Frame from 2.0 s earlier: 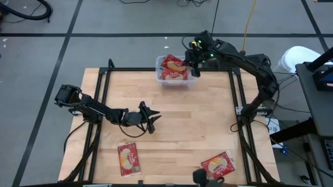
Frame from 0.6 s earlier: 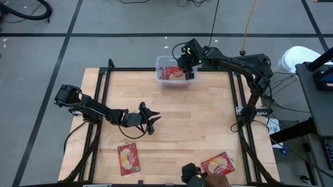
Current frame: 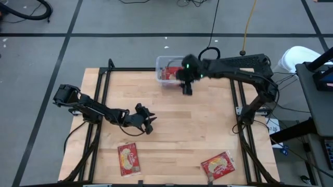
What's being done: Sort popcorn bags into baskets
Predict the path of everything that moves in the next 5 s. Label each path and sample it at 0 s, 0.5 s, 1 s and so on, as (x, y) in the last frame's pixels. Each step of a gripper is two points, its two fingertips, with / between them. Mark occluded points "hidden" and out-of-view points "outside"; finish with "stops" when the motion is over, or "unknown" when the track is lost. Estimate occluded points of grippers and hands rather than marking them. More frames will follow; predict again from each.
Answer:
red popcorn bag: (129, 159) (129, 159) (129, 159) (129, 160) (132, 152) (146, 130) (152, 117) (153, 114) (154, 115) (157, 115) (159, 116)
robot's left gripper: (156, 114)/(157, 118) (145, 129)/(146, 132) (133, 136)/(131, 146) (132, 141)/(131, 148) (134, 143)/(134, 143) (144, 118)/(144, 118) (147, 109)/(147, 109) (149, 108)/(149, 108) (148, 108)/(149, 110) (148, 106)/(151, 114) (153, 110)/(154, 117)
robot's right gripper: (177, 85)/(177, 79) (178, 111)/(179, 106) (177, 122)/(178, 117) (176, 124)/(177, 118) (175, 124)/(176, 118) (169, 124)/(170, 118) (164, 127)/(166, 119) (163, 119)/(164, 117) (165, 117)/(165, 117) (171, 115)/(171, 115) (171, 114)/(171, 114)

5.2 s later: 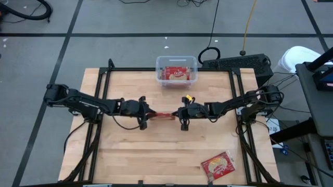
red popcorn bag: (161, 116) (164, 113) (163, 113) (165, 110) (168, 96) (176, 74) (181, 66) (177, 70) (176, 71) stops
robot's left gripper: (156, 112)/(157, 115) (157, 106)/(157, 110) (158, 109)/(159, 116) (158, 110)/(158, 111) (162, 95)/(162, 96) (166, 72)/(166, 73) (175, 63)/(175, 64) (172, 67)/(172, 67) (169, 64)/(170, 66) (165, 60)/(168, 64) (173, 83)/(174, 86)
robot's right gripper: (172, 114)/(172, 114) (173, 111)/(173, 111) (173, 112)/(173, 112) (176, 107)/(176, 105) (185, 103)/(186, 98) (189, 112)/(189, 108) (191, 116)/(191, 111) (191, 116)/(191, 111) (191, 116)/(191, 111) (191, 116)/(191, 111) (191, 121)/(192, 117)

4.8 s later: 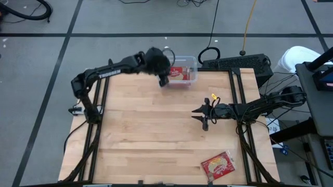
red popcorn bag: (219, 166) (219, 166) (219, 166) (219, 166) (219, 166) (214, 162) (209, 159) (209, 159) (209, 159) (207, 157) (205, 157)
robot's left gripper: (170, 69)/(171, 73) (177, 100)/(177, 103) (176, 116)/(177, 119) (173, 129)/(174, 133) (170, 132)/(171, 136) (170, 130)/(171, 134) (170, 124)/(172, 127) (167, 123)/(169, 126) stops
robot's right gripper: (191, 116)/(191, 112) (196, 131)/(196, 127) (209, 145)/(209, 141) (209, 167)/(207, 161) (206, 171)/(202, 163) (202, 164)/(202, 163) (189, 144)/(189, 144) (207, 155)/(206, 152) (211, 176)/(209, 171) (194, 165)/(193, 164) (187, 137)/(187, 135)

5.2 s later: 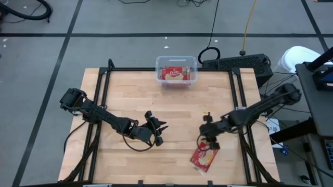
red popcorn bag: (204, 157) (204, 157) (203, 157) (200, 151) (194, 135) (190, 124) (189, 122) (183, 120) (176, 120) (175, 118) (176, 107)
robot's left gripper: (167, 123)/(168, 126) (167, 121)/(169, 124) (167, 121)/(169, 124) (168, 120)/(170, 123) (173, 118)/(175, 121) (181, 116)/(185, 124) (184, 122)/(185, 124) (174, 118)/(174, 119) (167, 119)/(167, 120) (166, 120)/(166, 121) (163, 114)/(164, 118)
robot's right gripper: (200, 139)/(199, 135) (204, 143)/(203, 134) (205, 144)/(204, 140) (199, 137)/(199, 137) (194, 123)/(194, 123) (193, 112)/(193, 112) (193, 111)/(193, 111) (195, 117)/(195, 117) (185, 120)/(186, 113) (176, 123)/(177, 117) (176, 118)/(176, 117)

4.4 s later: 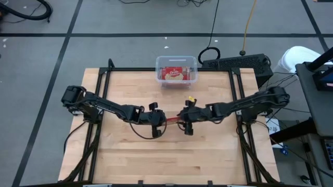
red popcorn bag: (174, 120) (176, 109) (177, 98) (178, 87) (176, 77) (174, 67) (174, 69) (175, 71) stops
robot's left gripper: (166, 120)/(166, 121) (165, 118)/(165, 121) (157, 109)/(160, 117) (155, 111)/(158, 116) (157, 112)/(160, 117) (157, 112)/(160, 117) (158, 113)/(160, 118) (158, 113)/(160, 118) (162, 109)/(164, 115) (158, 98)/(160, 102) (159, 103)/(160, 104)
robot's right gripper: (177, 122)/(177, 115) (176, 119)/(176, 118) (180, 110)/(180, 109) (186, 87)/(186, 87) (181, 70)/(181, 69) (180, 66)/(180, 65) (180, 66)/(180, 65) (181, 66)/(182, 63) (187, 79)/(187, 77) (193, 91)/(193, 91) (195, 105)/(195, 105)

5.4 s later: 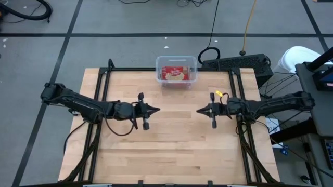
robot's left gripper: (160, 108)/(160, 109) (158, 110)/(158, 110) (149, 108)/(149, 109) (143, 110)/(143, 110) (140, 111)/(140, 111) (139, 112)/(139, 112) (135, 109)/(135, 109) (132, 108)/(132, 108) (132, 110)/(132, 110) stops
robot's right gripper: (196, 111)/(196, 111) (200, 113)/(200, 113) (203, 113)/(203, 113) (204, 113)/(204, 113) (206, 112)/(206, 112) (207, 112)/(207, 112) stops

